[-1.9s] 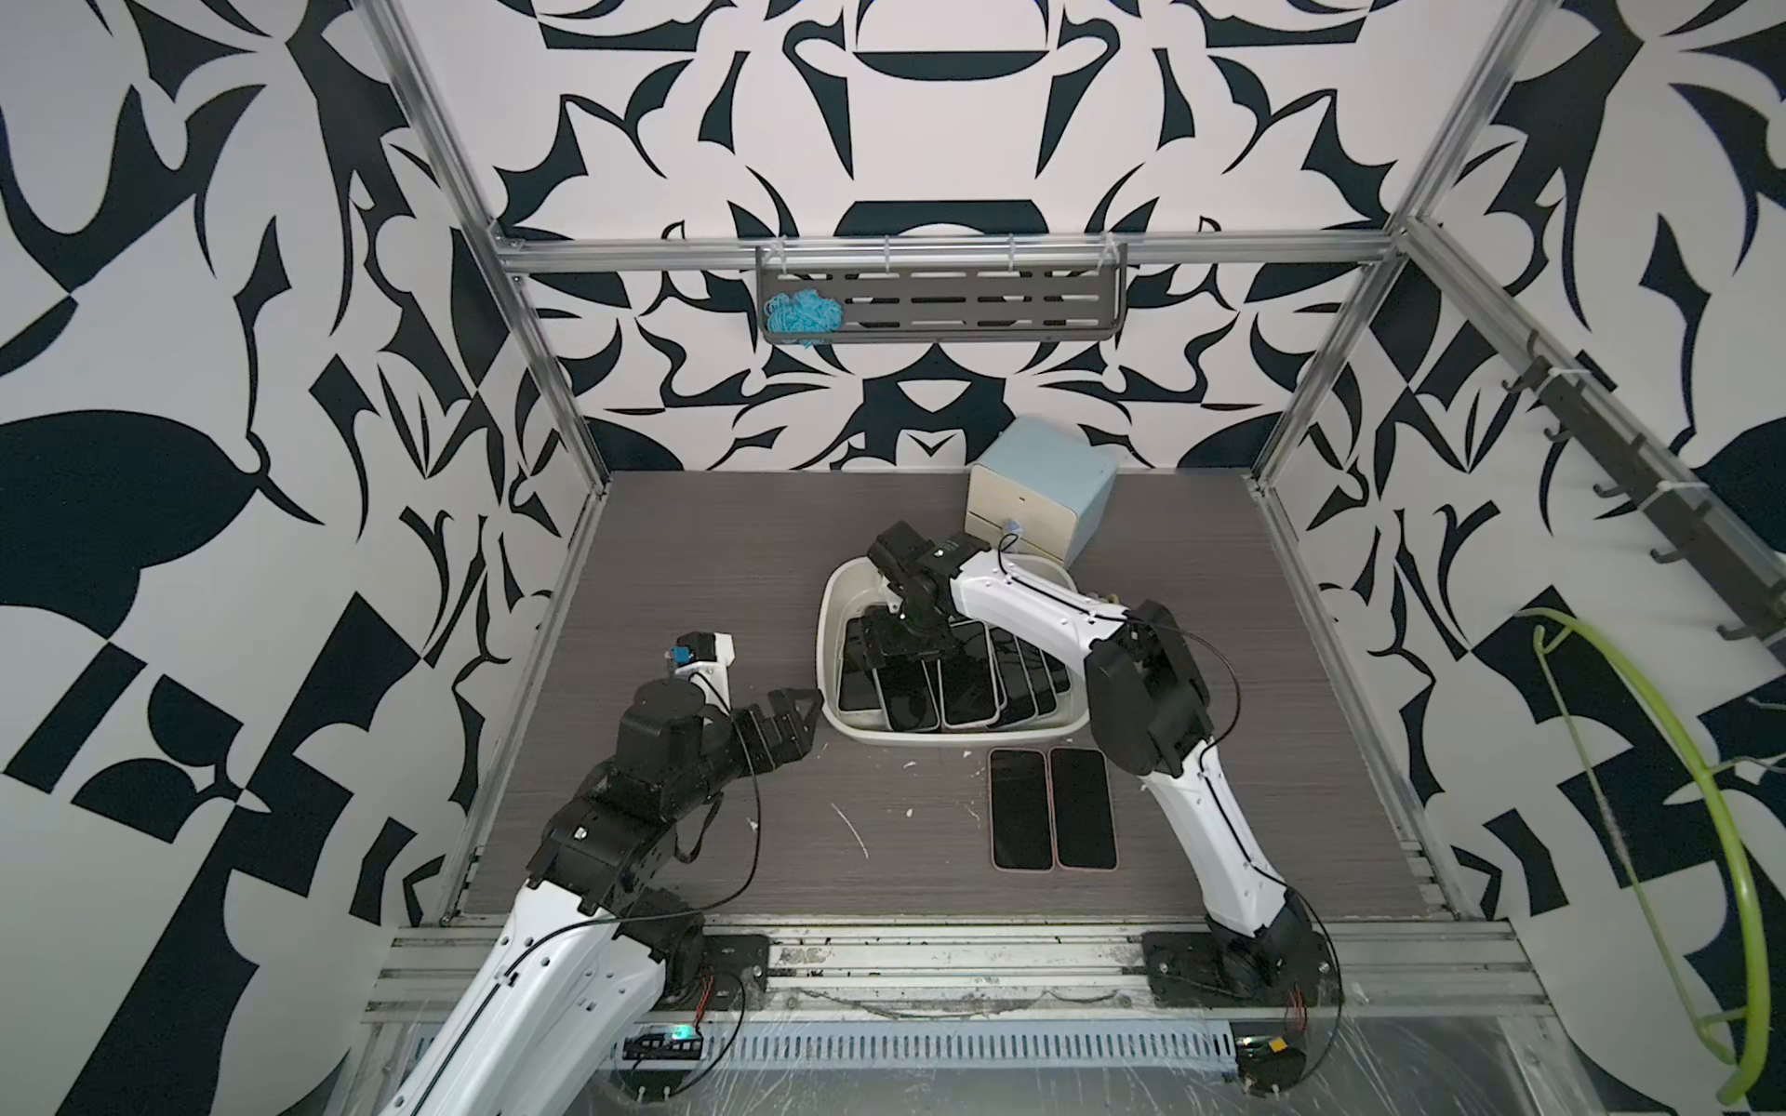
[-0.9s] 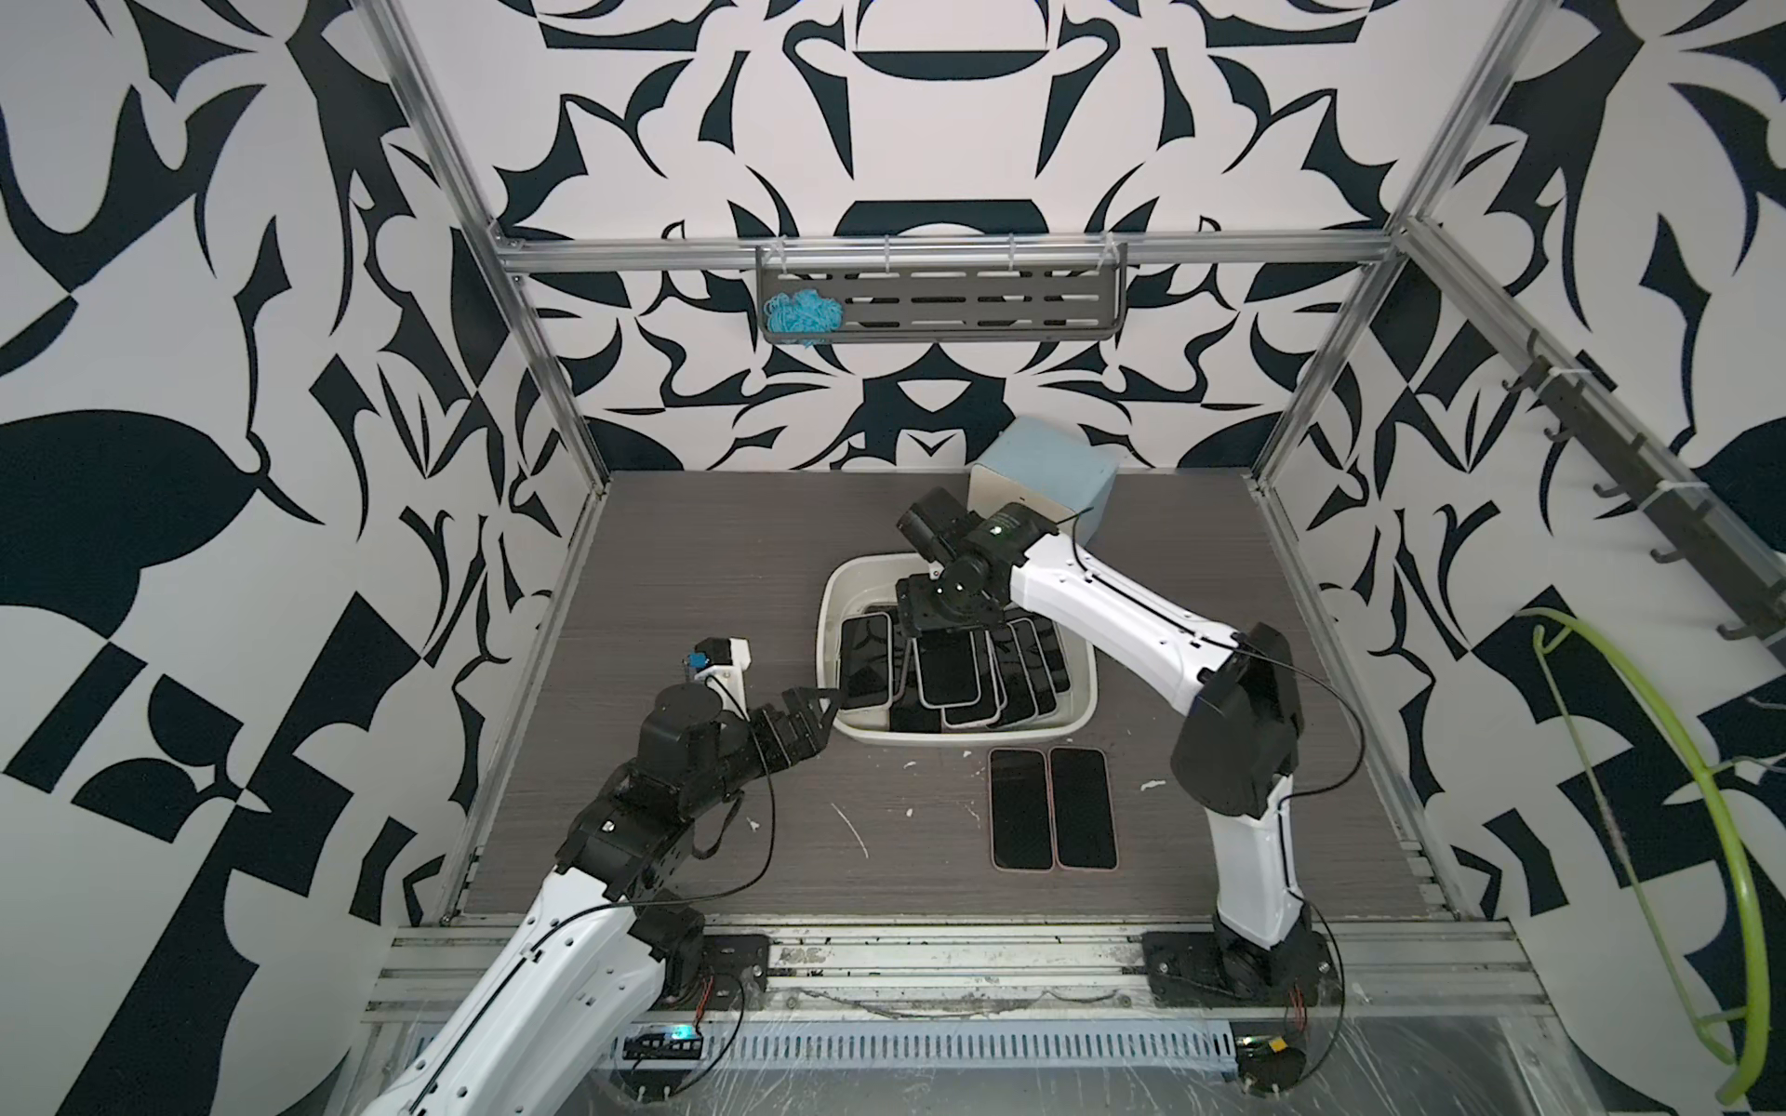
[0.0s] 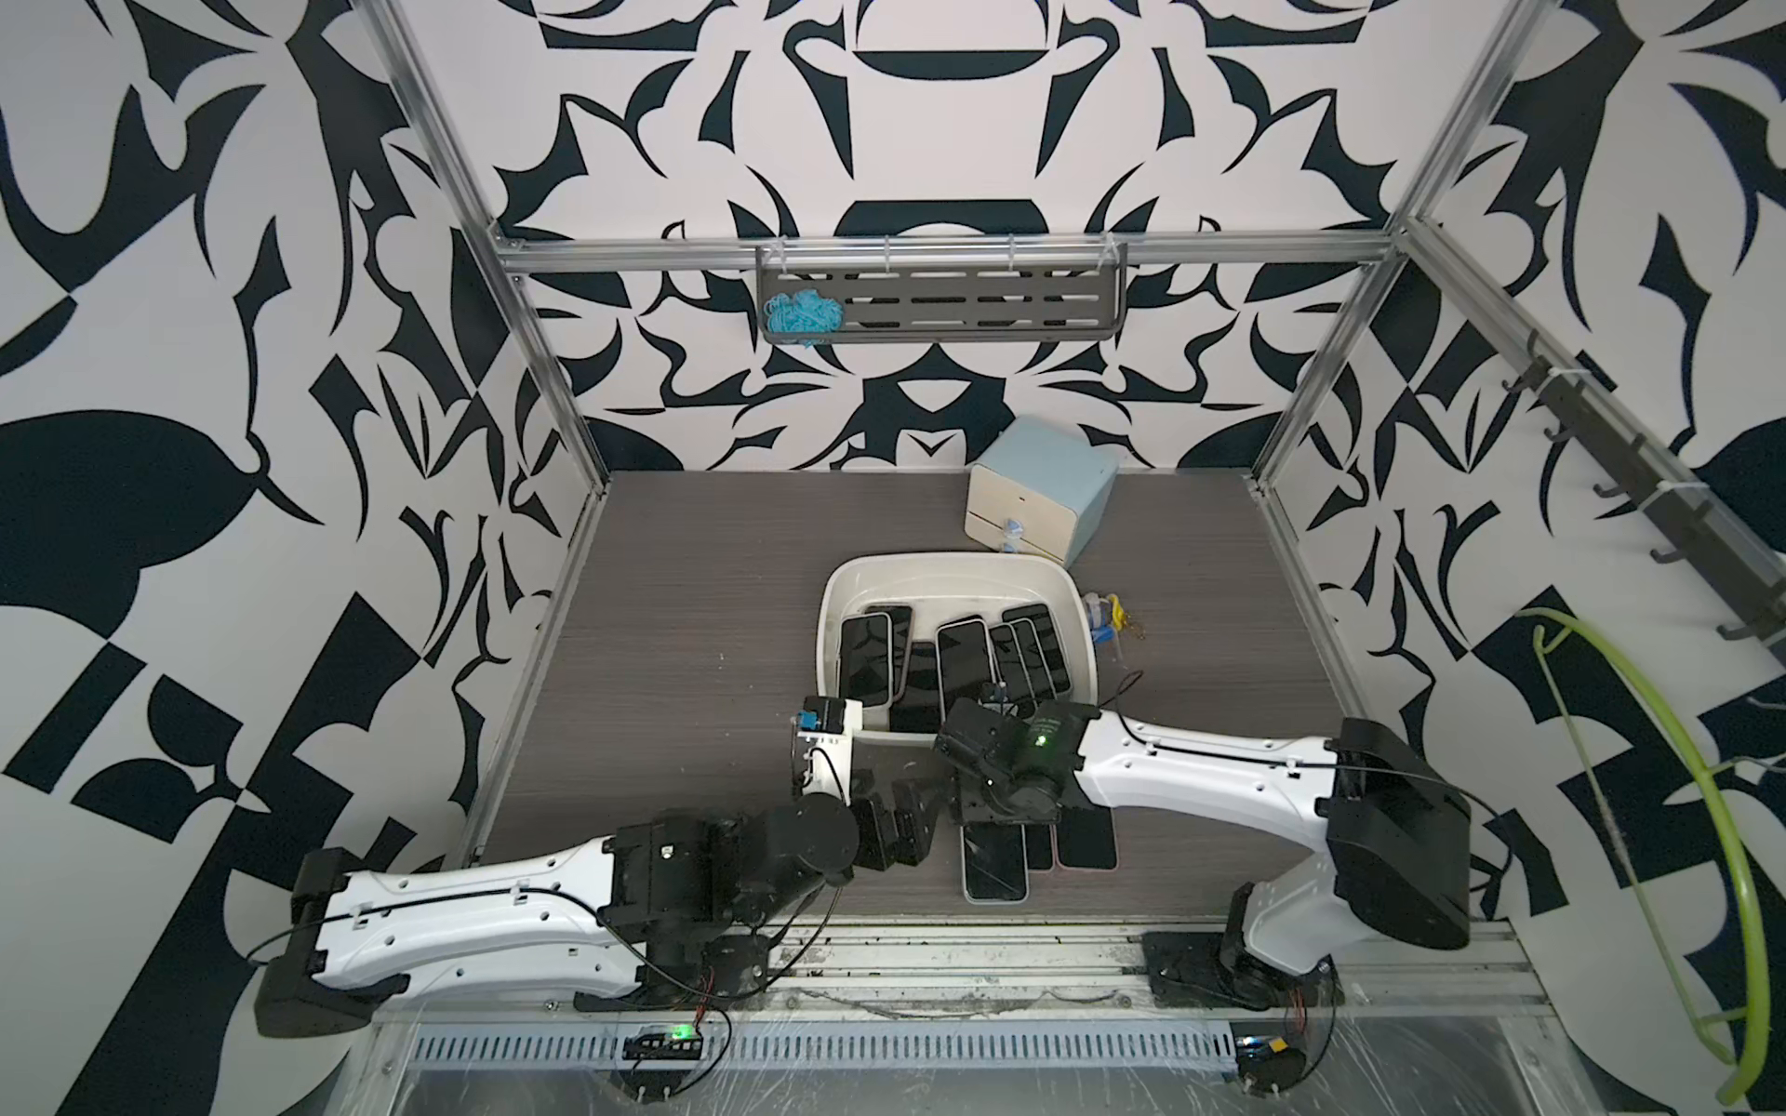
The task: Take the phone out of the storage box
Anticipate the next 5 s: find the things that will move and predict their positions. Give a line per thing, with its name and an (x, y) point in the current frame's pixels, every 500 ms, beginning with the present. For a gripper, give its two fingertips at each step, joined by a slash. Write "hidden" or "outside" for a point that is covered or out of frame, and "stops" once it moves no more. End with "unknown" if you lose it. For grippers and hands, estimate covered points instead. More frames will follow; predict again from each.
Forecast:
black phone with light case: (994, 843) (967, 825) (952, 815) stops
black phone: (1035, 644) (1035, 644) (1035, 644) (1030, 641) (1022, 631) (1013, 617) stops
robot's left gripper: (872, 771)/(942, 778) (841, 762)/(916, 762) (813, 759)/(886, 754) (808, 784)/(869, 761) (803, 724)/(854, 690) (822, 697)/(875, 667) (833, 719)/(883, 682) (834, 731)/(884, 693) (847, 755)/(894, 714) (857, 742)/(905, 703) (858, 743)/(906, 705)
robot's right gripper: (959, 804)/(1016, 804) (928, 789)/(984, 791) (916, 763)/(985, 764) (1012, 745)/(1075, 771) (991, 692)/(1051, 717) (948, 626)/(1011, 637) (921, 599)/(975, 600) (918, 604)/(958, 610) (920, 613)/(953, 617) (916, 608)/(945, 612) (911, 630)/(944, 630)

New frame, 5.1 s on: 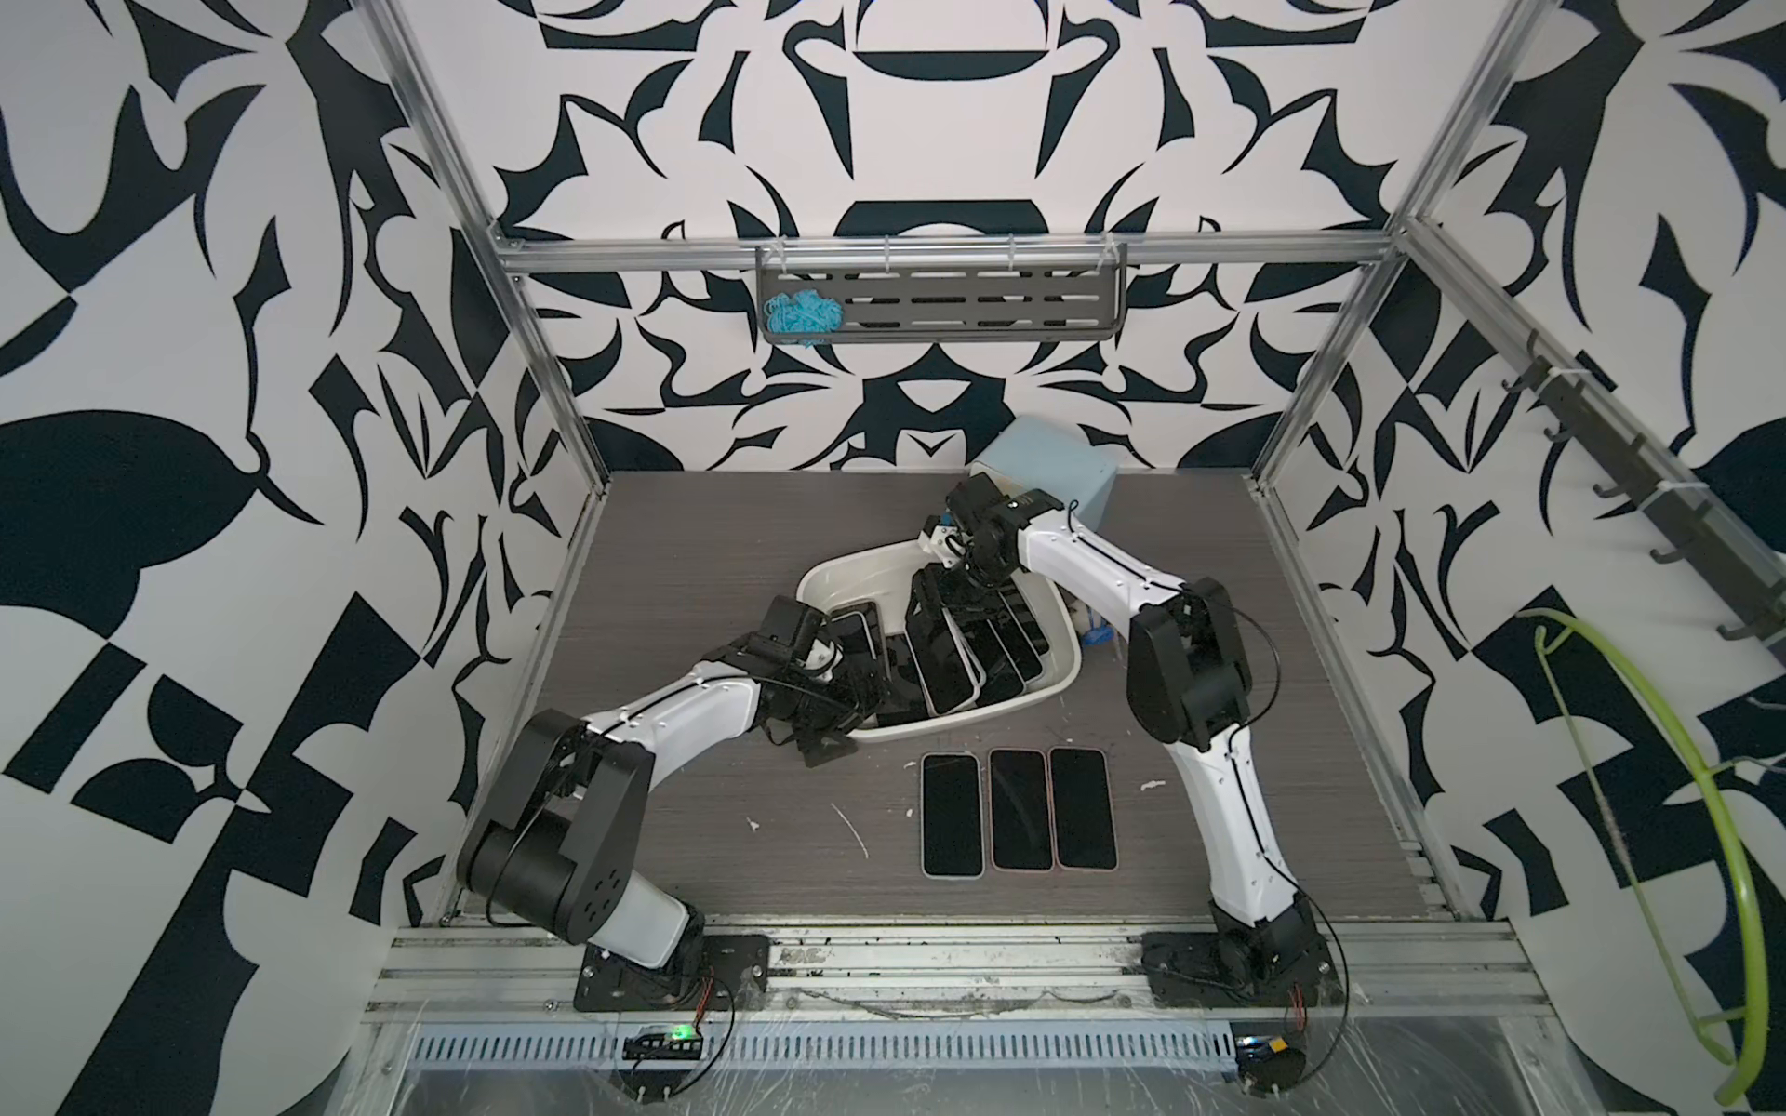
robot's left gripper: (857, 743)/(907, 705) (857, 743)/(907, 706) (858, 744)/(907, 707) (857, 744)/(907, 707) (857, 744)/(906, 706) (854, 741)/(904, 703) (853, 741)/(902, 703) (851, 739)/(901, 701) (848, 738)/(898, 701) (830, 719)/(881, 685) (813, 724)/(864, 691)
robot's right gripper: (911, 627)/(945, 627) (907, 609)/(942, 608) (906, 608)/(941, 608) (903, 609)/(937, 609) (911, 631)/(945, 631) (899, 627)/(930, 629) (912, 661)/(942, 661) (897, 606)/(929, 604) (915, 630)/(958, 627) (899, 684)/(951, 659) (909, 683)/(960, 658)

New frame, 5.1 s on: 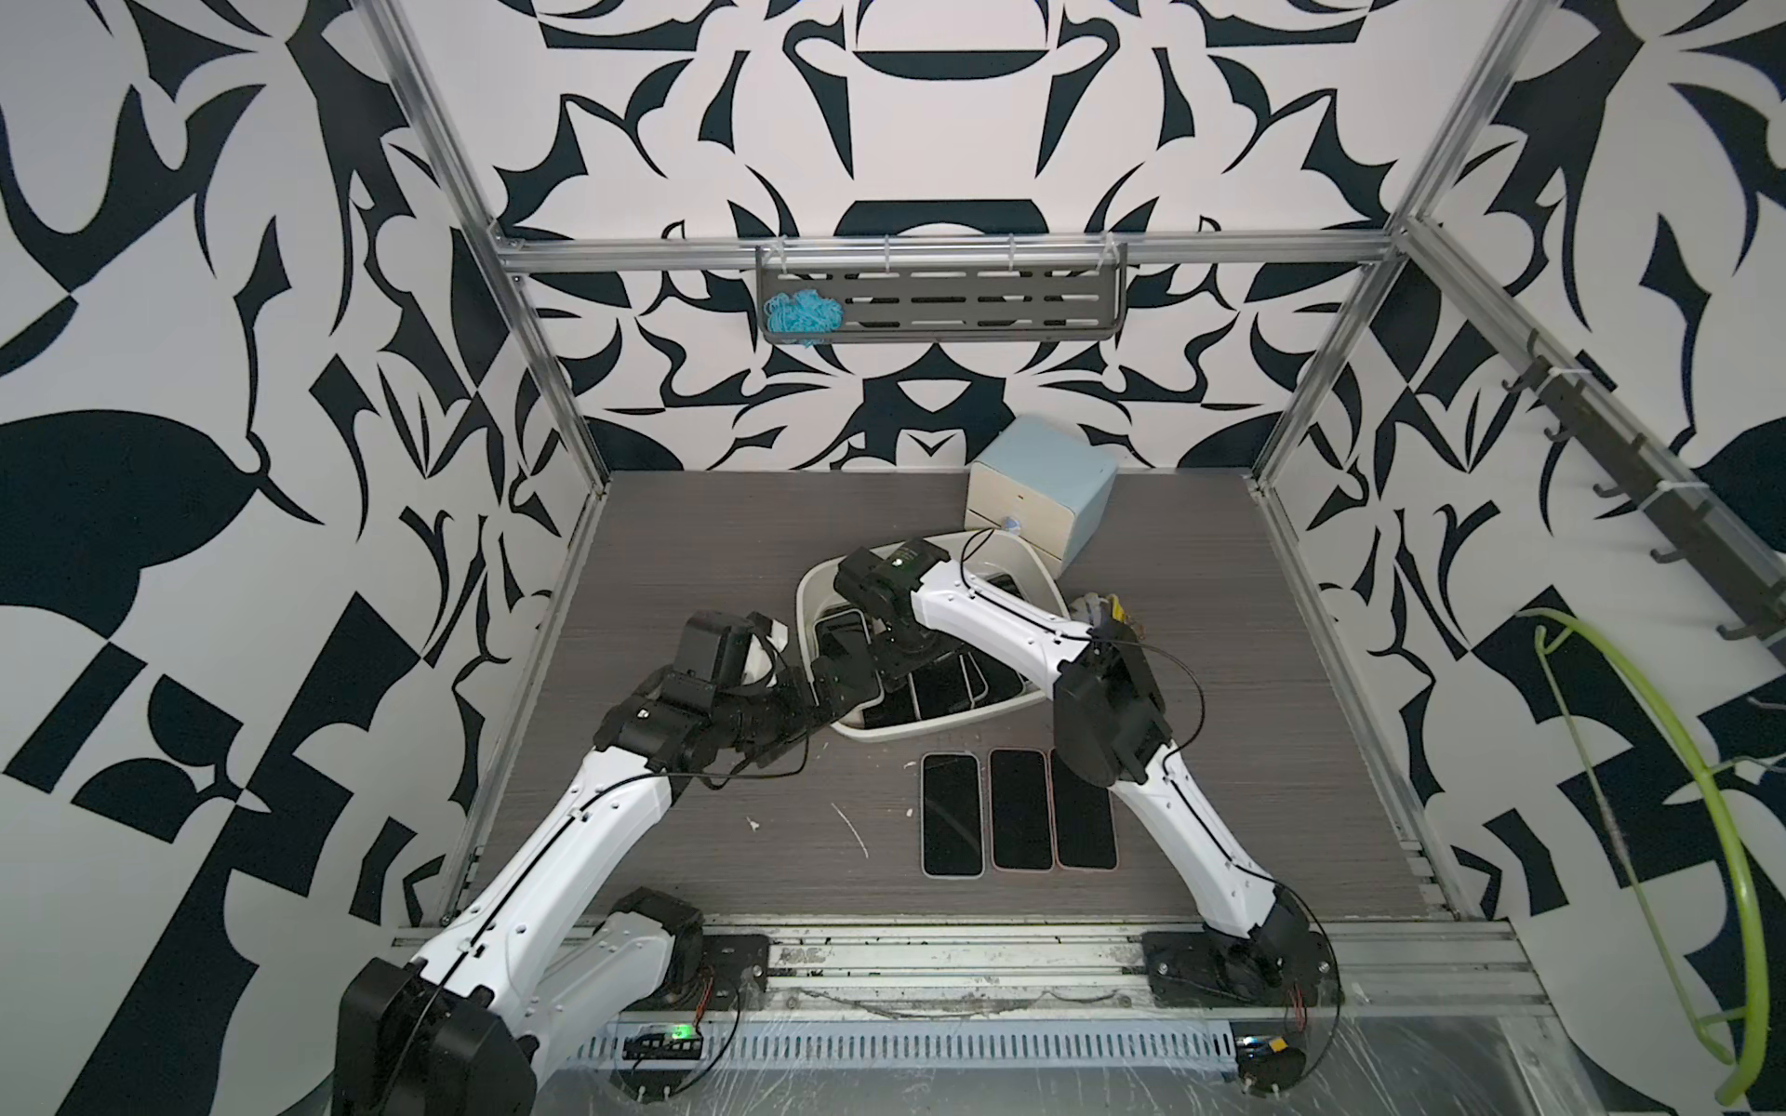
black phone with white case: (938, 667) (952, 658) (963, 658) (970, 653) (972, 634) (955, 650) (907, 817) (885, 836) (876, 823) stops
black phone with light case: (982, 656) (977, 656) (974, 656) (970, 656) (960, 657) (943, 658) stops
robot's right gripper: (910, 682)/(961, 657) (932, 672)/(980, 647) (940, 674)/(992, 649) (950, 673)/(996, 653) (947, 632)/(995, 618) (927, 631)/(982, 626) (874, 804)/(934, 792) (857, 827)/(915, 823) (851, 812)/(916, 813) (841, 782)/(909, 778) (885, 632)/(950, 637)

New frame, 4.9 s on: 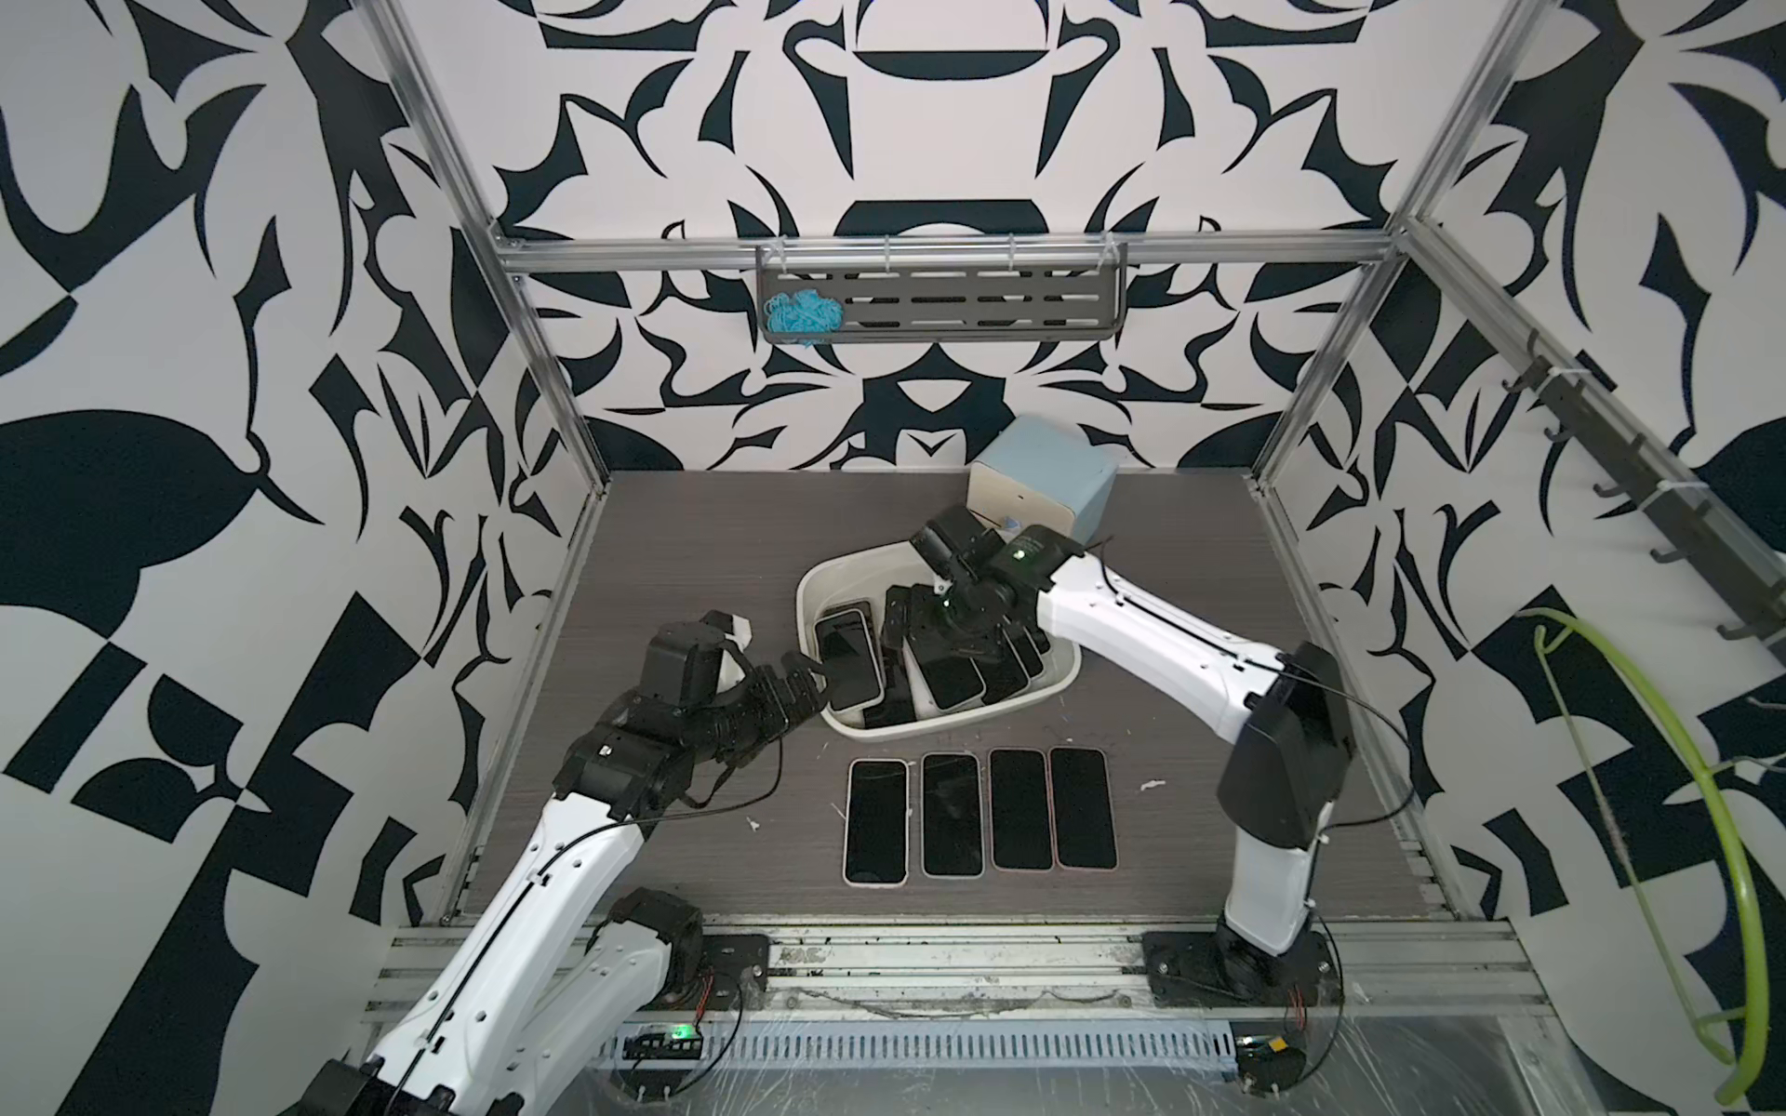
black phone with light case: (943, 658) (943, 658) (946, 661) (947, 660) (951, 657) (954, 653) (967, 625) (1038, 625) (1119, 675) (1140, 757) (1151, 798)
robot's left gripper: (786, 715)/(837, 678) (780, 713)/(833, 674) (774, 720)/(829, 683) (779, 729)/(835, 694) (781, 720)/(836, 685) (775, 715)/(829, 681) (784, 711)/(835, 676) (805, 684)/(853, 653) (823, 673)/(869, 643) (820, 681)/(865, 652) (813, 690)/(861, 662)
robot's right gripper: (887, 645)/(953, 655) (925, 642)/(985, 628) (920, 671)/(977, 645) (922, 686)/(976, 659) (924, 671)/(975, 646) (933, 667)/(976, 644) (946, 646)/(990, 627) (971, 586)/(1023, 580) (1122, 713)/(1183, 715) (1125, 792)/(1186, 795) (1119, 800)/(1178, 802)

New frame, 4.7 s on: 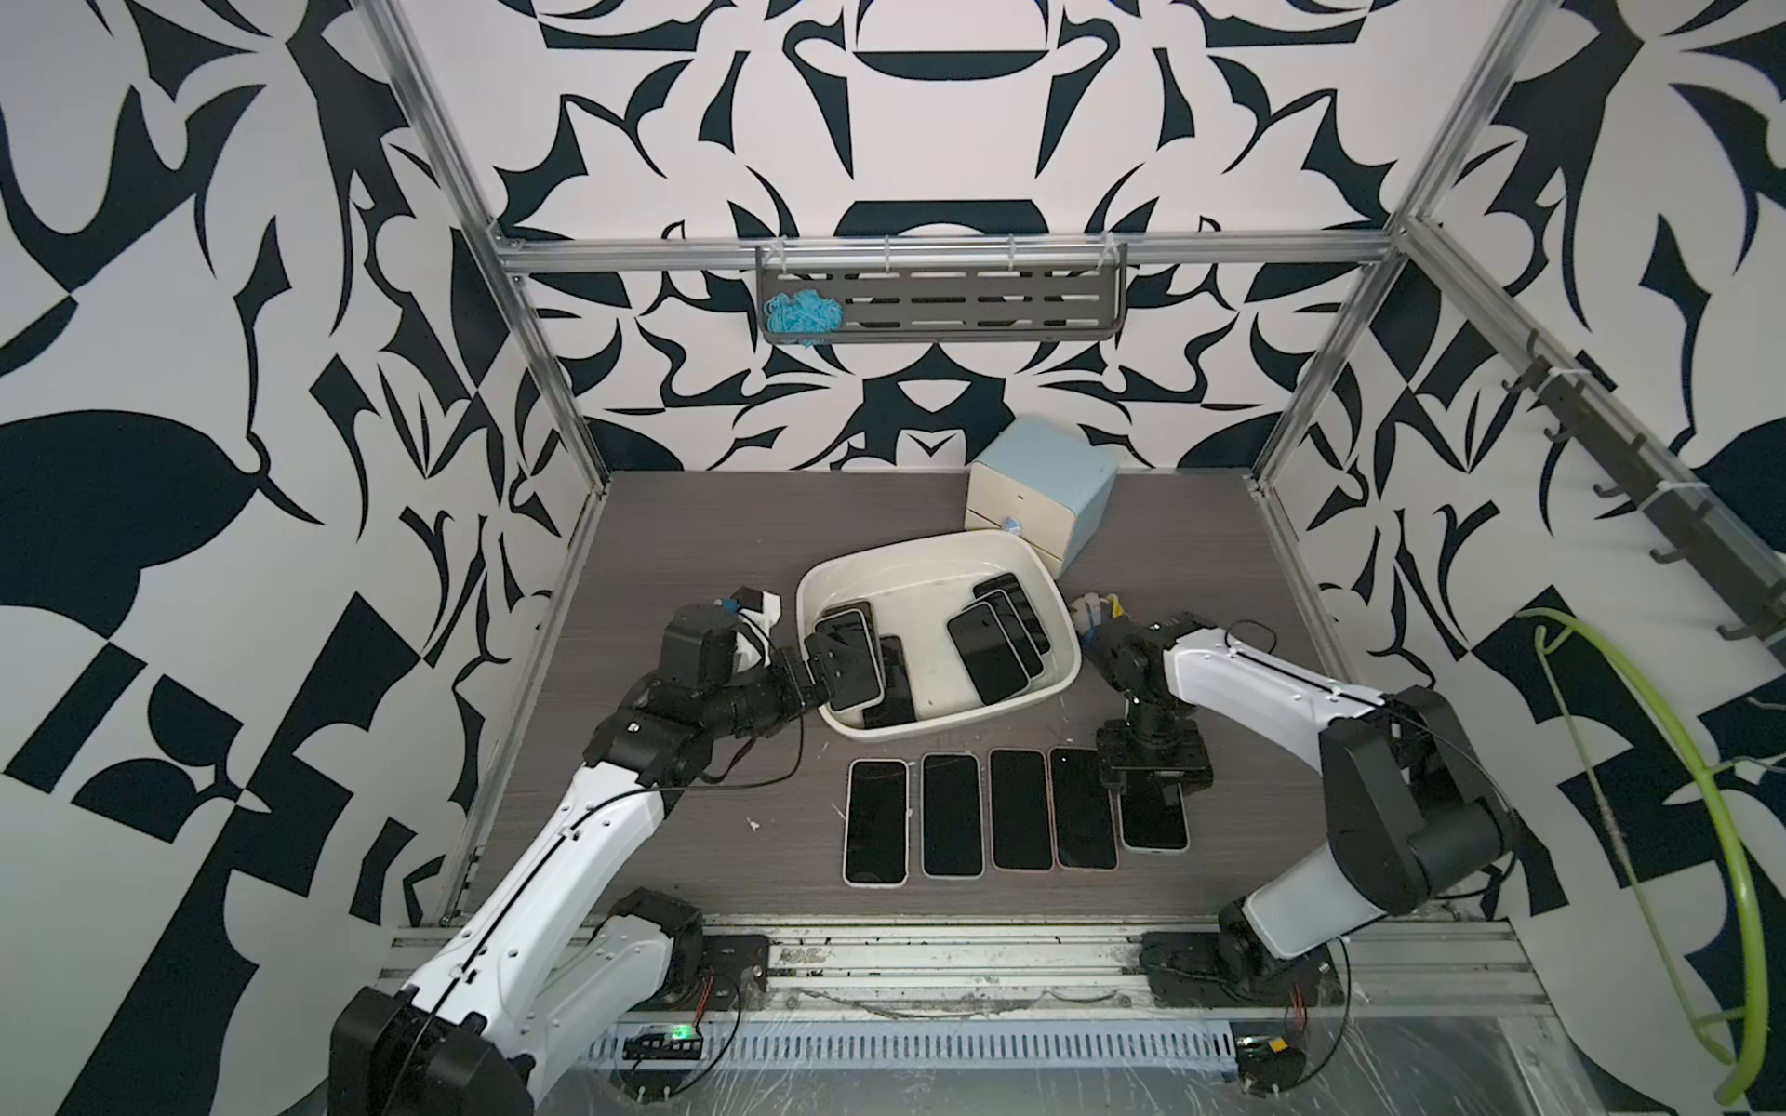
black phone with light case: (985, 653) (983, 655) (981, 657) (979, 658) (977, 658) (971, 660) (954, 664) (953, 655) (949, 622) (1088, 600) (1158, 661)
robot's left gripper: (816, 688)/(862, 659) (812, 693)/(859, 665) (807, 694)/(855, 666) (793, 703)/(843, 674) (774, 723)/(827, 691) (767, 731)/(820, 697) (765, 736)/(820, 703) (766, 740)/(823, 709) (771, 725)/(827, 695) (787, 698)/(837, 671) (798, 690)/(847, 665)
robot's right gripper: (1118, 795)/(1177, 797) (1120, 804)/(1181, 805) (1099, 741)/(1176, 744) (954, 673)/(1018, 659) (955, 661)/(1014, 643) (934, 673)/(991, 653) (924, 679)/(976, 662) (928, 675)/(973, 661) (923, 619)/(970, 611) (1058, 583)/(1111, 588) (1130, 650)/(1183, 657)

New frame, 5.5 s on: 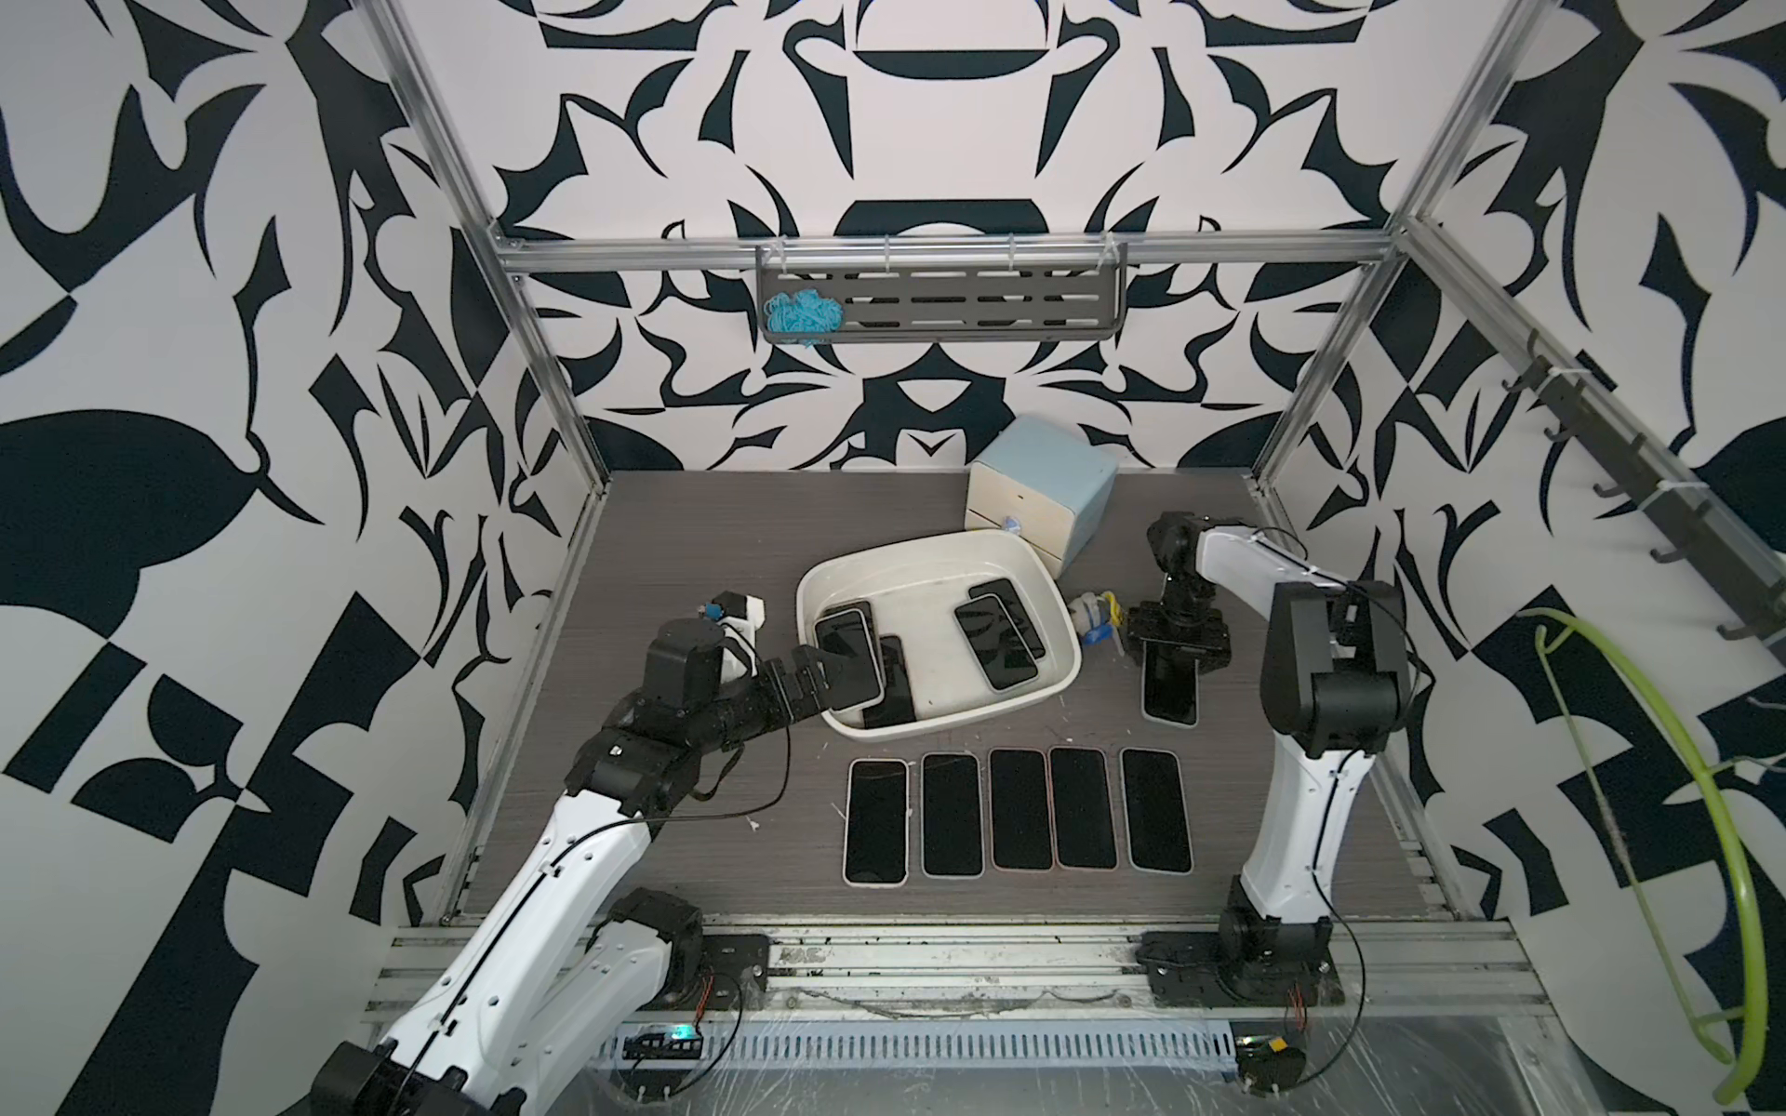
white storage box: (938, 636) (938, 636) (938, 636) (944, 631) (959, 618) (972, 608) stops
black phone with light case: (996, 642) (997, 642) (998, 642) (1001, 632) (1004, 608) (1005, 583) (954, 594) (883, 688) (822, 805) (809, 812) (787, 829)
black phone with silver edge: (848, 658) (848, 658) (848, 658) (854, 651) (868, 634) (881, 618) stops
black phone: (885, 681) (885, 681) (885, 681) (889, 675) (901, 659) (911, 645) stops
robot's left gripper: (794, 687)/(846, 665) (799, 687)/(850, 662) (801, 720)/(850, 687) (807, 740)/(854, 701) (831, 705)/(876, 670) (850, 625)/(895, 596) (817, 649)/(865, 619) (712, 716)/(756, 684) (686, 752)/(734, 713) (677, 775)/(728, 735) (672, 781)/(722, 742)
robot's right gripper: (1137, 667)/(1194, 676) (1087, 608)/(1157, 609) (976, 668)/(1035, 652) (979, 662)/(1031, 646) (980, 647)/(1026, 634) (977, 591)/(1024, 584) (951, 587)/(1002, 587) (808, 707)/(867, 699) (802, 813)/(858, 807) (785, 814)/(843, 813) (764, 827)/(823, 824)

